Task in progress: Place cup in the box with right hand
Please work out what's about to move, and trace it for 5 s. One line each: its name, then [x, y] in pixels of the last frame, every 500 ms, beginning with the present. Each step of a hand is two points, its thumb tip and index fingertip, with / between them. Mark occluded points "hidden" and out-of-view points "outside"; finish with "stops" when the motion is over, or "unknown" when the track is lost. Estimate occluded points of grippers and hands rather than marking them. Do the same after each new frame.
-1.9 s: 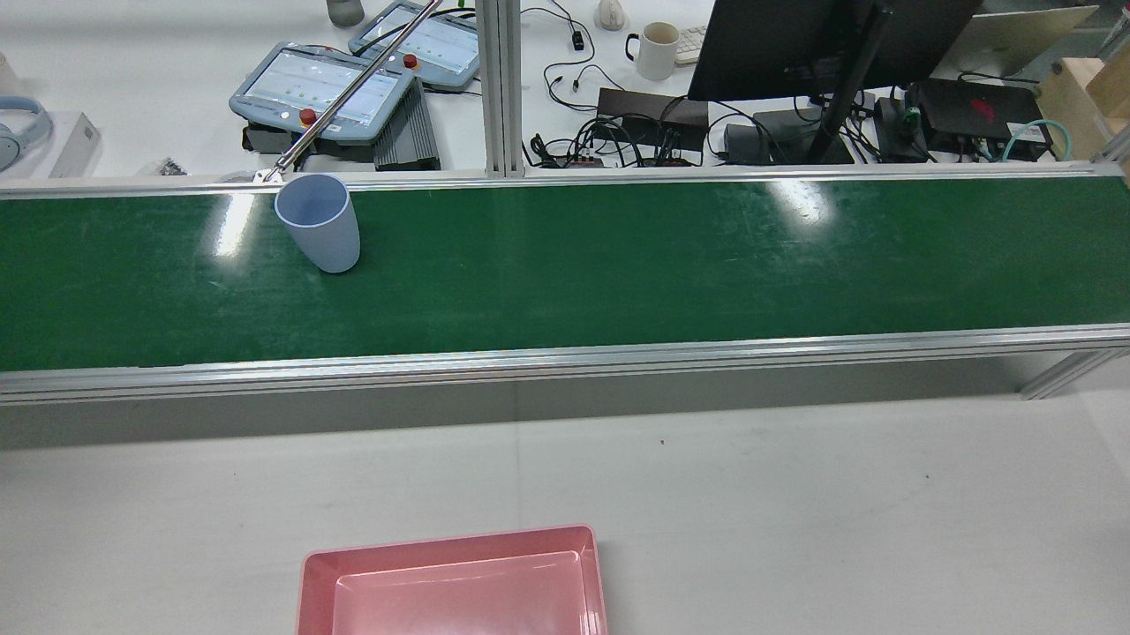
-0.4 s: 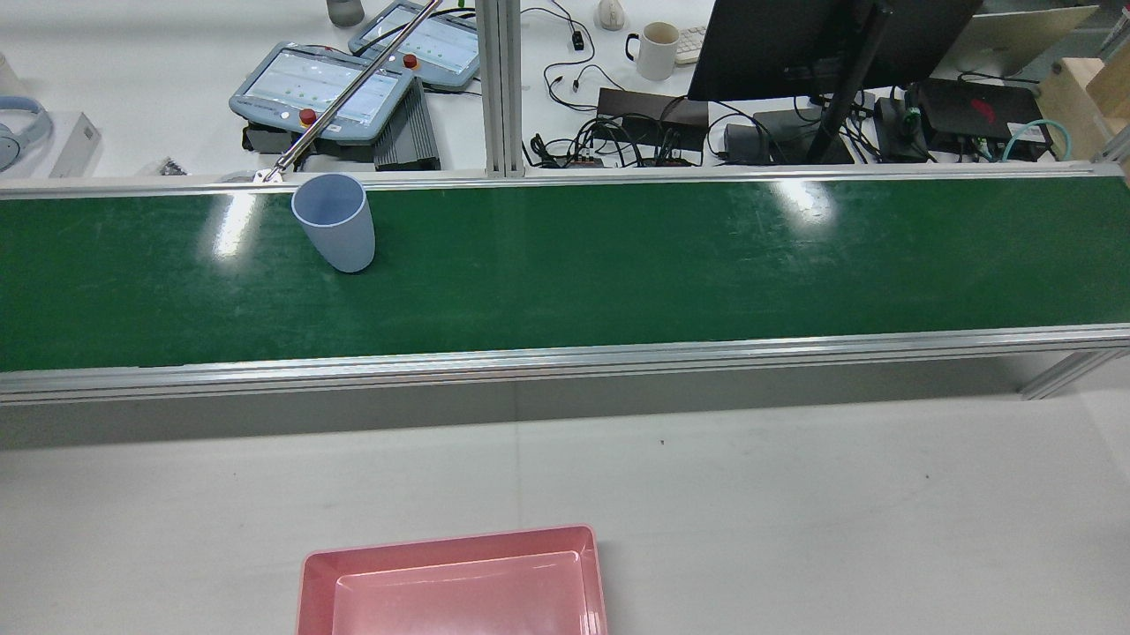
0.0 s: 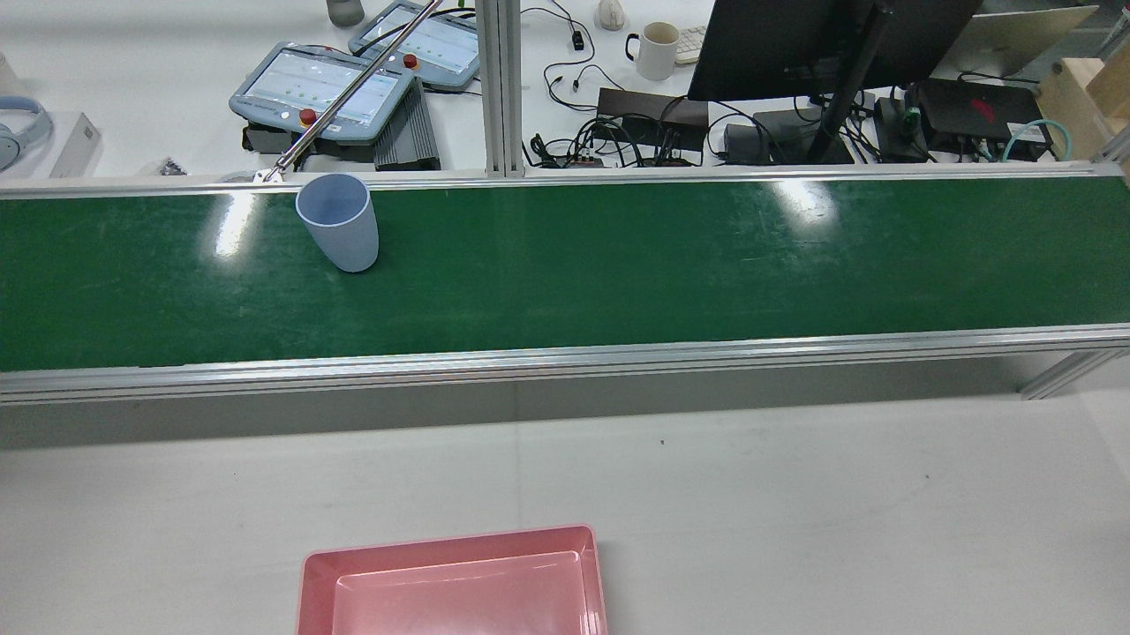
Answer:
light blue plastic cup: [339, 220] [345, 220] [350, 220] [355, 220] [360, 220] [365, 220] [371, 219] [375, 219] [380, 219] [386, 219] [391, 219]

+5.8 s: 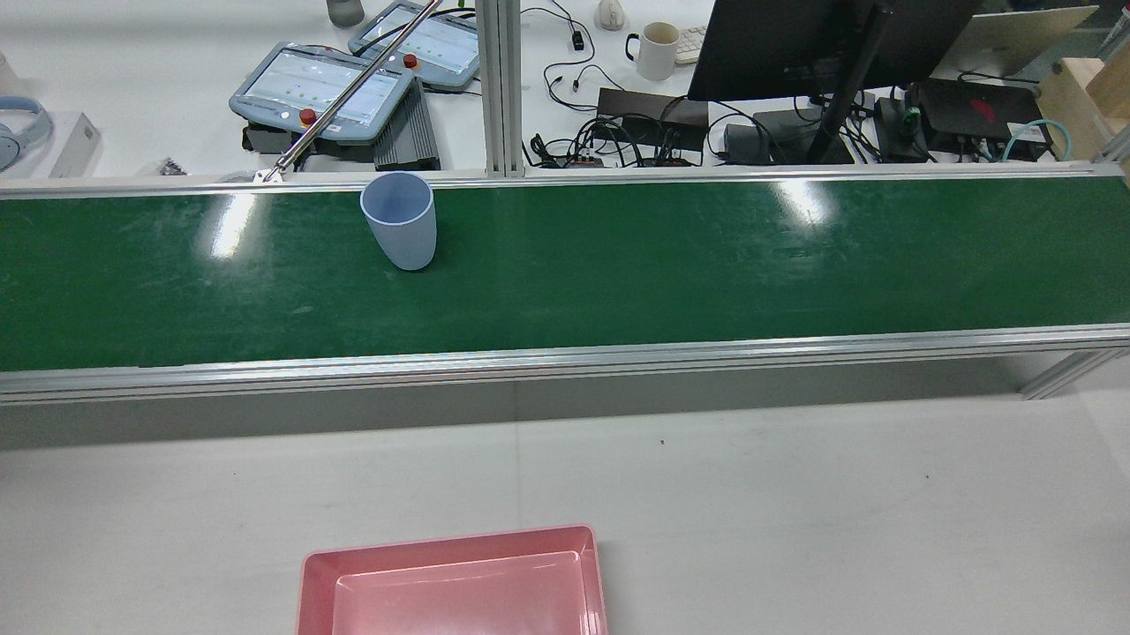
light blue plastic cup: [401, 219] [406, 219] [411, 219] [416, 219] [421, 219] [427, 219] [432, 218] [437, 217] [443, 217] [448, 217] [453, 217]

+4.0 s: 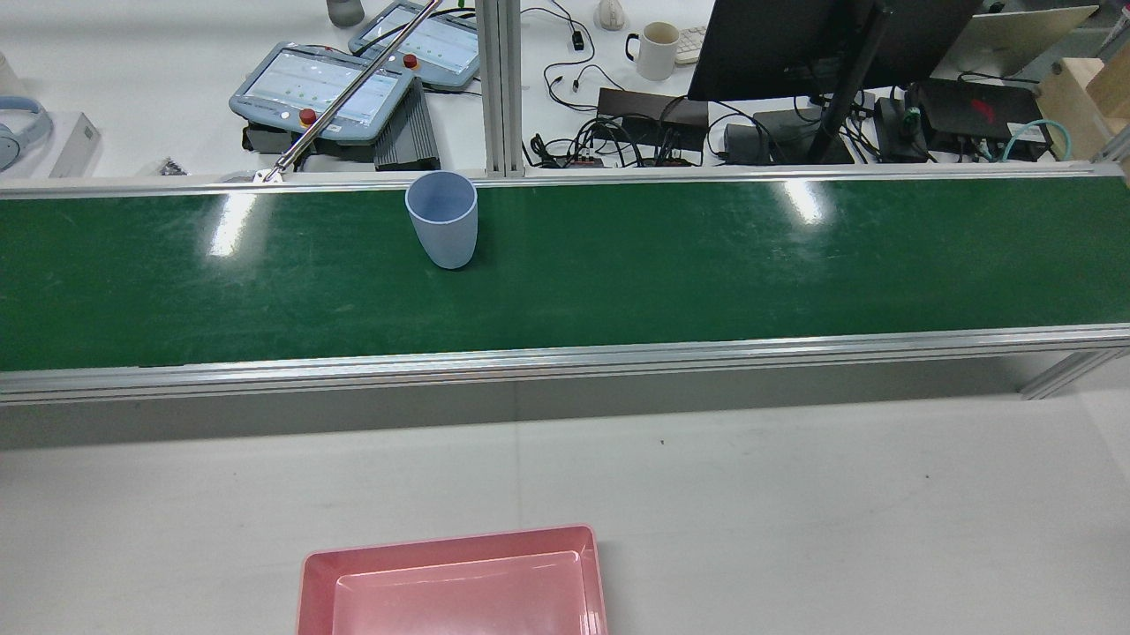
light blue plastic cup: [443, 217] [449, 217] [454, 217] [459, 217] [464, 217] [469, 217] [474, 217] [480, 217] [485, 217] [490, 217] [494, 217]

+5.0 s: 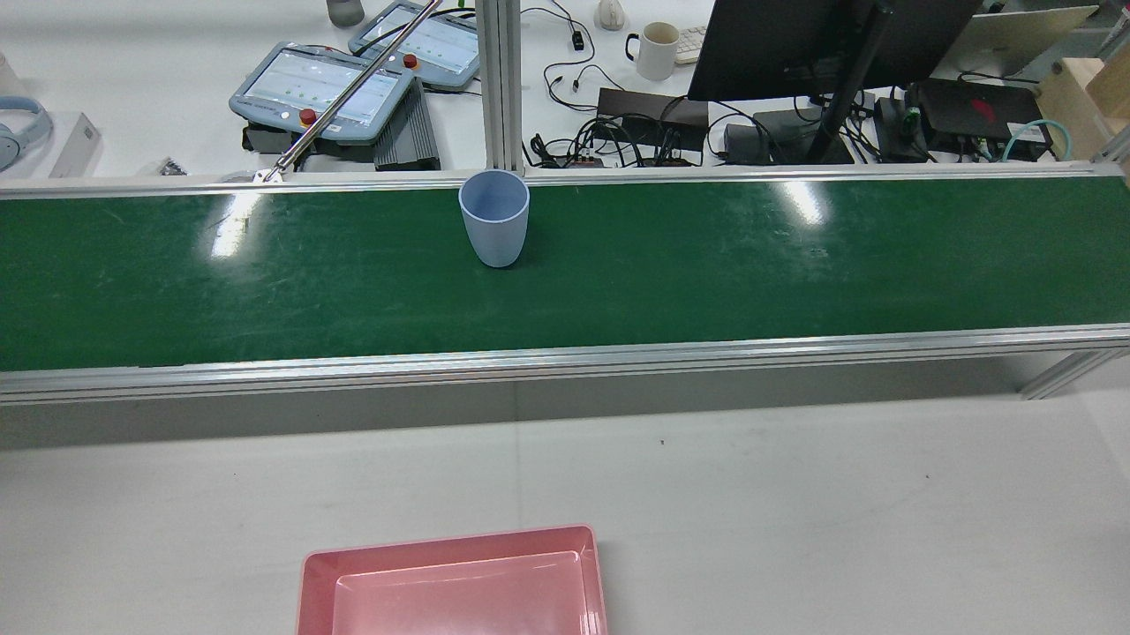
light blue plastic cup: [494, 217] [500, 216] [506, 215] [511, 215] [517, 215] [523, 215] [527, 215] [532, 215] [536, 215] [542, 215] [547, 215]

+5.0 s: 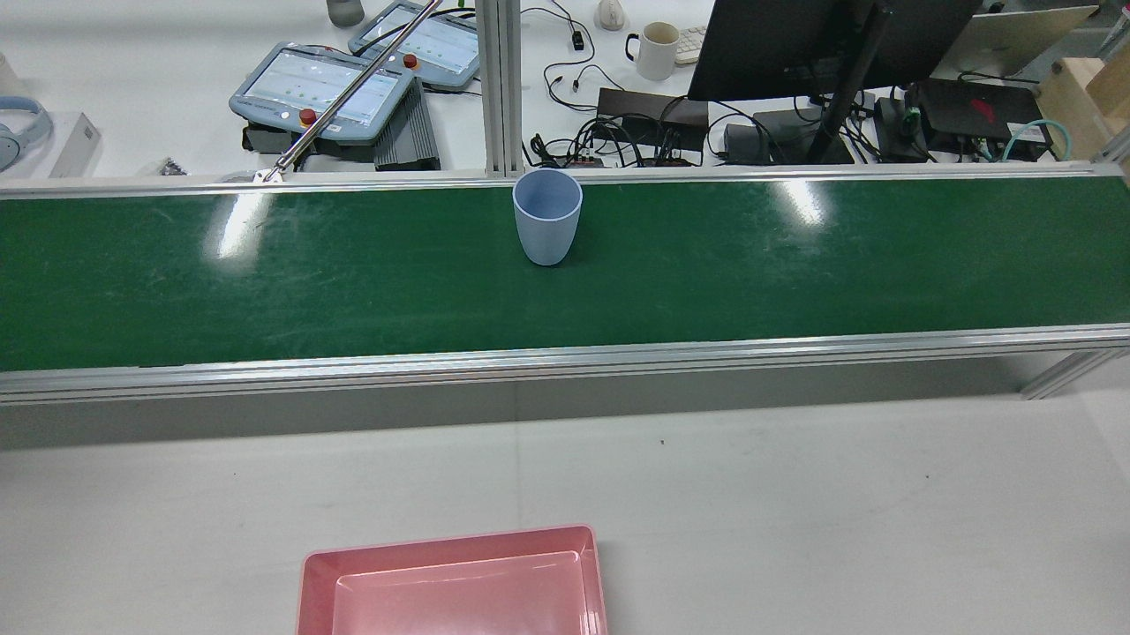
light blue plastic cup: [547, 215] [552, 215] [557, 215] [563, 215] [568, 215] [573, 214] [577, 214] [582, 213] [587, 213] [593, 213] [599, 213]
right robot hand: outside outside [1081, 109]/[1084, 28] [985, 138]/[975, 56] [895, 167]/[877, 87] [837, 188]/[817, 111] [778, 208]/[756, 135] [735, 215]/[716, 144] [704, 210]/[691, 143] [679, 225]/[668, 155] [677, 225]/[667, 155]

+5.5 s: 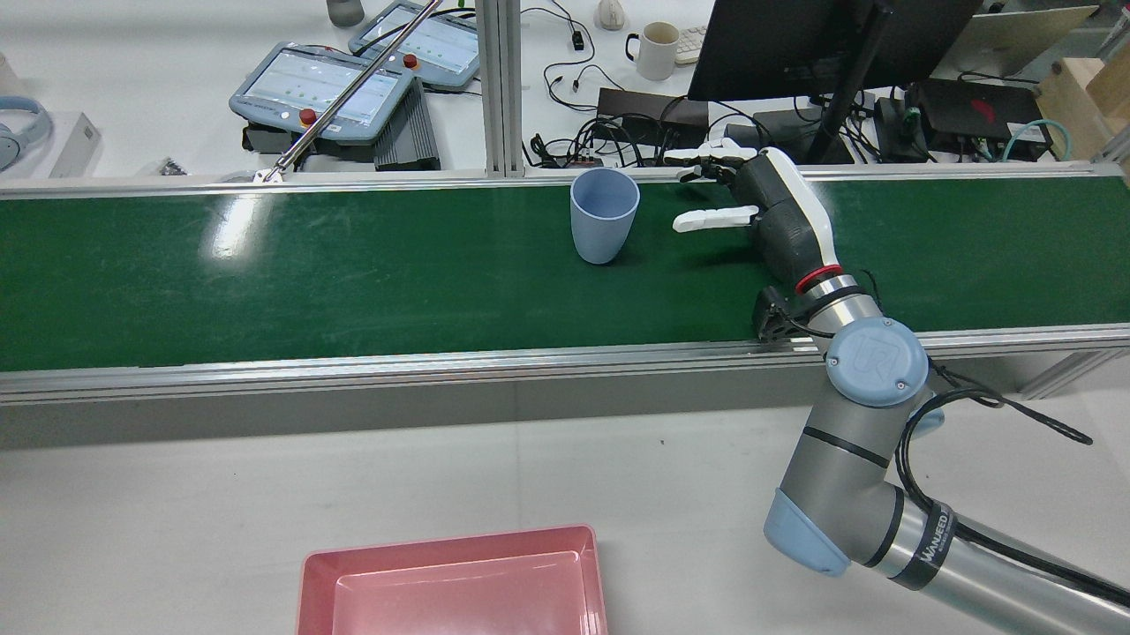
light blue plastic cup: [604, 213] [609, 213] [613, 213] [619, 213] [624, 213] [629, 213] [634, 213] [638, 213] [644, 213] [649, 213] [654, 213]
right robot hand: [676, 224]/[666, 155] [668, 228]/[658, 157] [666, 231]/[657, 159] [664, 231]/[655, 159] [660, 233]/[651, 159] [656, 235]/[646, 160] [652, 236]/[641, 161] stops

